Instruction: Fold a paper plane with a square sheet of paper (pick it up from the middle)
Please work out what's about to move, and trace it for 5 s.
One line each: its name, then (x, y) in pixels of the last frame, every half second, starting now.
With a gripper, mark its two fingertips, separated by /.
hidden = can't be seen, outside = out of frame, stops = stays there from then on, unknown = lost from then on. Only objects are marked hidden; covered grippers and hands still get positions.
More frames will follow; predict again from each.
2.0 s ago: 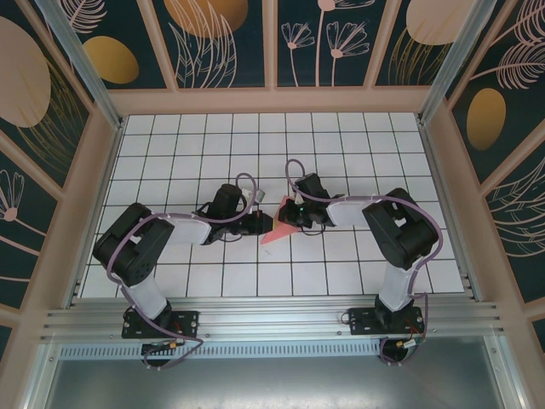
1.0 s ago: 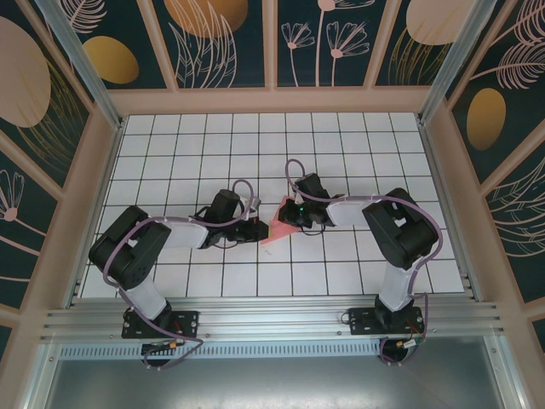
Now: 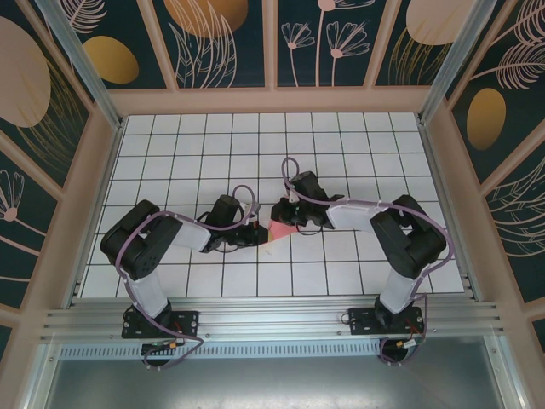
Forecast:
pink folded paper: (285, 220) (285, 220) (285, 220) (285, 219) (285, 219) (294, 208) (284, 214) (278, 218) stops
robot's left gripper: (270, 239)/(270, 239) (270, 239)/(270, 239) (270, 239)/(270, 239) (270, 240)/(270, 240) (270, 240)/(270, 240) (270, 240)/(270, 240) (272, 228)/(272, 228) (270, 231)/(274, 230) (266, 222)/(274, 222) (262, 220)/(268, 220) (261, 225)/(267, 226)
robot's right gripper: (272, 216)/(274, 216) (272, 226)/(273, 226) (271, 229)/(272, 229) (274, 225)/(275, 226) (282, 217)/(284, 218) (290, 206)/(292, 207) (280, 212)/(282, 213) (275, 217)/(277, 218) stops

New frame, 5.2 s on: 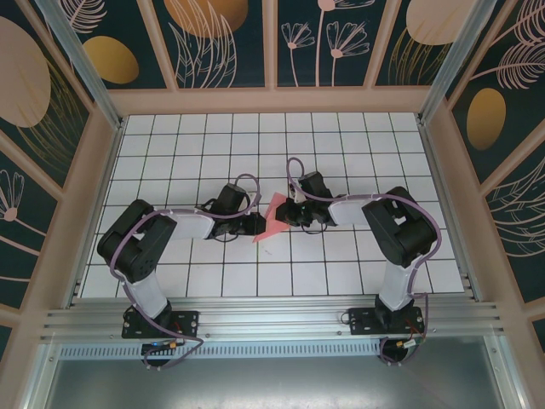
robot's left gripper: (263, 227)/(266, 227) (264, 227)/(264, 227) (265, 227)/(265, 227) (264, 227)/(265, 227) (265, 227)/(265, 227) (265, 227)/(265, 227) (264, 228)/(264, 228) (261, 234)/(262, 234) (252, 229)/(258, 228) (263, 225)/(265, 224) (262, 230)/(264, 230)
robot's right gripper: (275, 217)/(278, 218) (278, 208)/(281, 209) (275, 215)/(276, 216) (277, 211)/(278, 212) (282, 204)/(283, 205) (290, 194)/(292, 196) (304, 184)/(307, 186) (292, 221)/(301, 226) (288, 221)/(296, 227) (286, 219)/(294, 226) (283, 220)/(291, 227)

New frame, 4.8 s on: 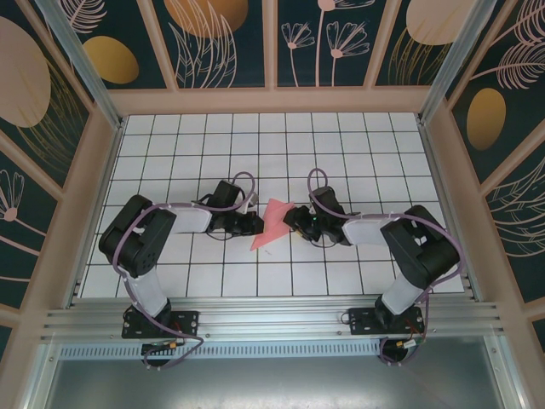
pink folded paper: (274, 222) (274, 222) (272, 221) (271, 218) (280, 213) (305, 209) (293, 216) (282, 219) stops
robot's left gripper: (262, 230)/(264, 230) (263, 231)/(264, 230) (264, 230)/(265, 230) (264, 230)/(266, 230) (260, 220)/(266, 219) (231, 200)/(240, 199) (200, 200)/(210, 196) (195, 203)/(207, 199) (214, 211)/(226, 208) (249, 230)/(259, 226) (257, 227)/(267, 223)
robot's right gripper: (285, 221)/(294, 228) (282, 218)/(290, 226) (273, 212)/(281, 218) (273, 212)/(276, 214) (279, 206)/(279, 206) (308, 186)/(309, 186) (293, 206)/(293, 206) (271, 219)/(281, 214) (273, 206)/(281, 205) (290, 218)/(291, 218) (293, 219)/(293, 219)

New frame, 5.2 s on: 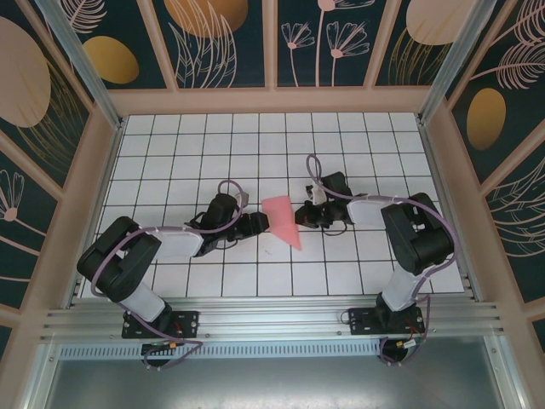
robot's left gripper: (258, 226)/(269, 222) (262, 225)/(272, 220) (257, 222)/(268, 217) (250, 224)/(262, 219) (251, 224)/(262, 219) (258, 227)/(269, 222) (266, 224)/(275, 220) (271, 225)/(271, 225) stops
robot's right gripper: (294, 221)/(295, 221) (298, 222)/(299, 223) (300, 214)/(301, 214) (283, 218)/(284, 218) (284, 222)/(285, 223) (287, 224)/(288, 224) (287, 224)/(288, 224) (287, 223)/(289, 223) (281, 225)/(291, 222) (276, 243)/(285, 235) (279, 236)/(282, 233)

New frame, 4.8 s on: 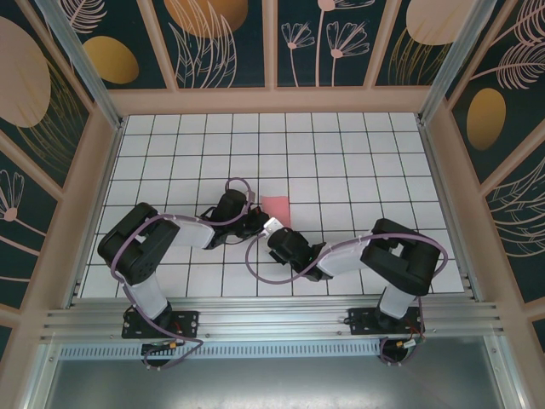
pink folded paper: (278, 221) (280, 220) (282, 219) (284, 218) (284, 217) (286, 217) (286, 216) (286, 216) (287, 215) stops
robot's left gripper: (271, 223)/(271, 223) (269, 225)/(271, 223) (258, 217)/(268, 211) (256, 215)/(266, 210) (264, 217)/(273, 212) (270, 218)/(278, 213) (281, 212)/(287, 208) (283, 214)/(290, 210) (283, 214)/(289, 211) (284, 214)/(290, 211) (285, 207)/(291, 203)
robot's right gripper: (277, 239)/(282, 233) (280, 235)/(281, 234) (282, 237)/(282, 236) (290, 232)/(290, 232) (290, 232)/(290, 232) (291, 232)/(292, 232) (291, 232)/(292, 232) (290, 230)/(292, 231) (286, 228)/(292, 228) (286, 227)/(292, 227) (292, 229)/(292, 229)

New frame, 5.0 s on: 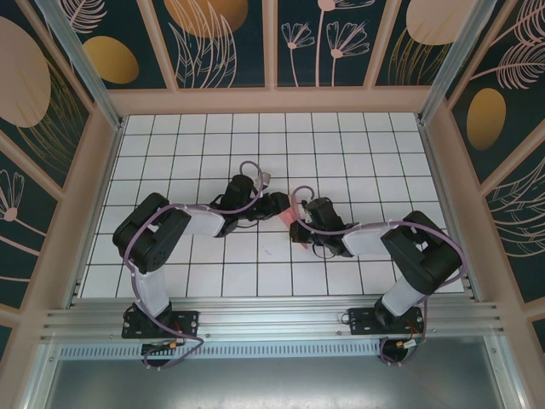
robot's left gripper: (285, 207)/(291, 203) (284, 209)/(290, 205) (288, 214)/(294, 210) (290, 212)/(296, 209) (293, 213)/(299, 210) (293, 213)/(299, 210) (293, 212)/(299, 210) (293, 212)/(299, 209) (288, 213)/(294, 209) (291, 221)/(297, 218) (292, 222)/(297, 218)
robot's right gripper: (292, 229)/(292, 229) (294, 228)/(295, 228) (295, 228)/(296, 228) (296, 229)/(296, 229) (295, 229)/(296, 229) (294, 224)/(301, 227) (297, 230)/(304, 231) (301, 233)/(301, 233) (294, 231)/(294, 231) stops

